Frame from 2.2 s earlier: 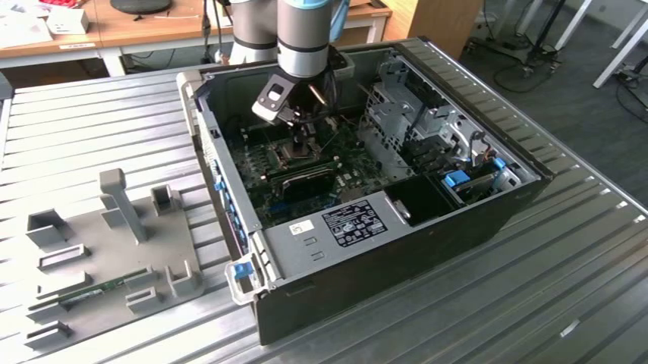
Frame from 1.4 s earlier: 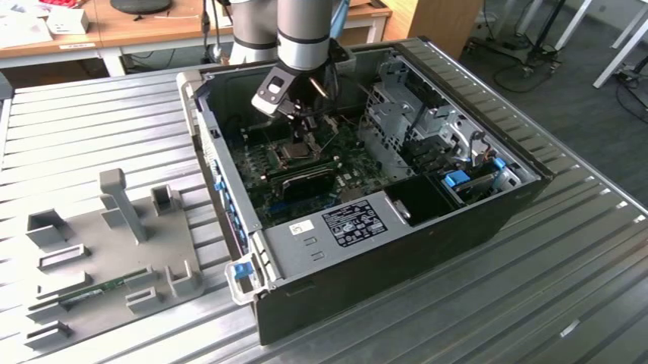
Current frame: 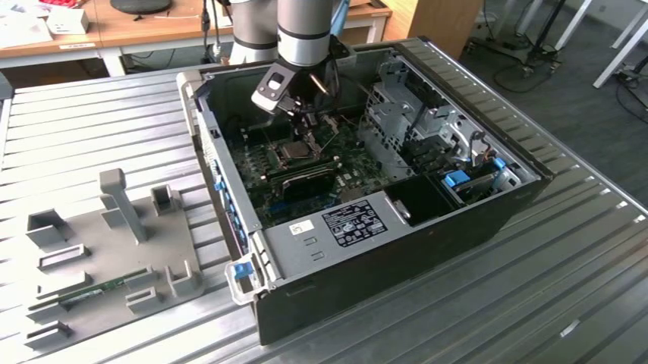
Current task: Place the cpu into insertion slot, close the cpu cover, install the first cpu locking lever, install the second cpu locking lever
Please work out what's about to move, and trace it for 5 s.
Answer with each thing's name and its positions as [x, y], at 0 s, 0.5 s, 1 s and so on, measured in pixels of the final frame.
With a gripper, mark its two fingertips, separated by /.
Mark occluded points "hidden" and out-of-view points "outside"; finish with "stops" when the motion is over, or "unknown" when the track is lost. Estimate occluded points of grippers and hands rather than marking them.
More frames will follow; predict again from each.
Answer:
gripper: [300, 139]/[300, 139] [300, 138]/[300, 138] [300, 136]/[300, 136] [300, 133]/[300, 133] [300, 130]/[300, 130] [300, 127]/[300, 127] stops

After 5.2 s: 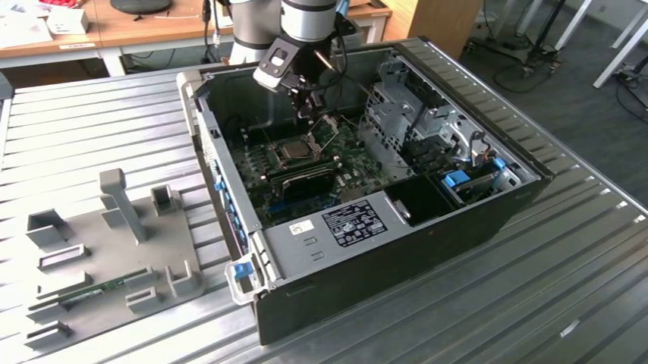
gripper: [302, 124]/[302, 124] [303, 124]/[303, 124] [306, 123]/[306, 123] [310, 122]/[310, 122] [314, 121]/[314, 121] [318, 120]/[318, 120] [321, 119]/[321, 119] [324, 118]/[324, 118] stops

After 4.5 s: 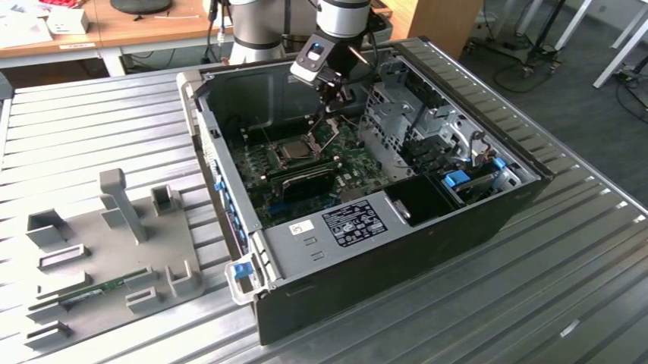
gripper: [328, 117]/[328, 117] [329, 117]/[329, 117] [332, 116]/[332, 116] [336, 115]/[336, 115] [339, 114]/[339, 114] [341, 114]/[341, 114] [341, 114]/[341, 114] [341, 116]/[341, 116] stops

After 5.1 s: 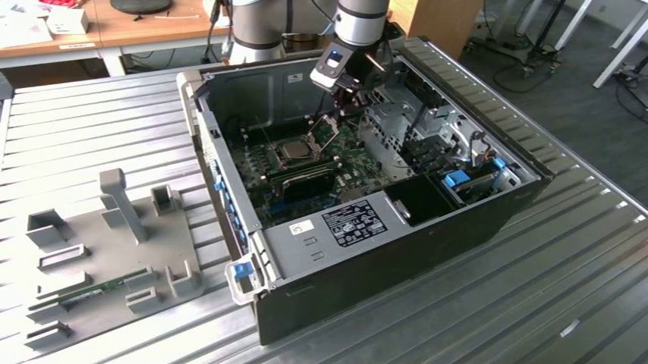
metal CPU socket cover: [323, 132] [323, 132] [323, 132] [323, 132] [322, 132] [321, 132] [320, 132] [314, 136] [307, 142] [299, 147] [295, 151]
gripper: [341, 120]/[341, 120] [341, 121]/[341, 121] [341, 121]/[341, 121] [340, 122]/[340, 122] [337, 123]/[337, 123] [335, 124]/[335, 124] [335, 124]/[335, 124] [332, 125]/[332, 125] [324, 127]/[324, 127] [315, 129]/[315, 129] [313, 130]/[313, 130]

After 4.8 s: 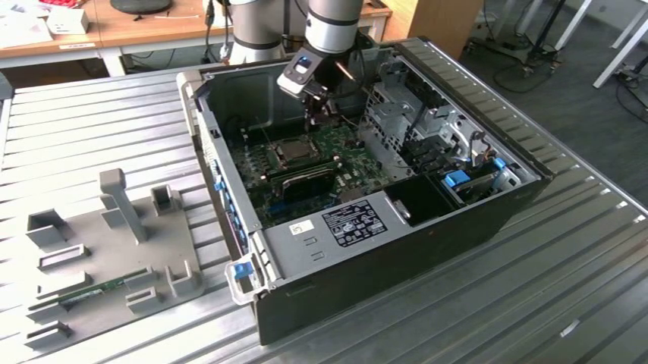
gripper: [313, 130]/[313, 130] [313, 130]/[313, 130] [310, 131]/[310, 131] [304, 133]/[304, 133] [304, 133]/[304, 133] [301, 134]/[301, 134] [298, 135]/[298, 135] stops

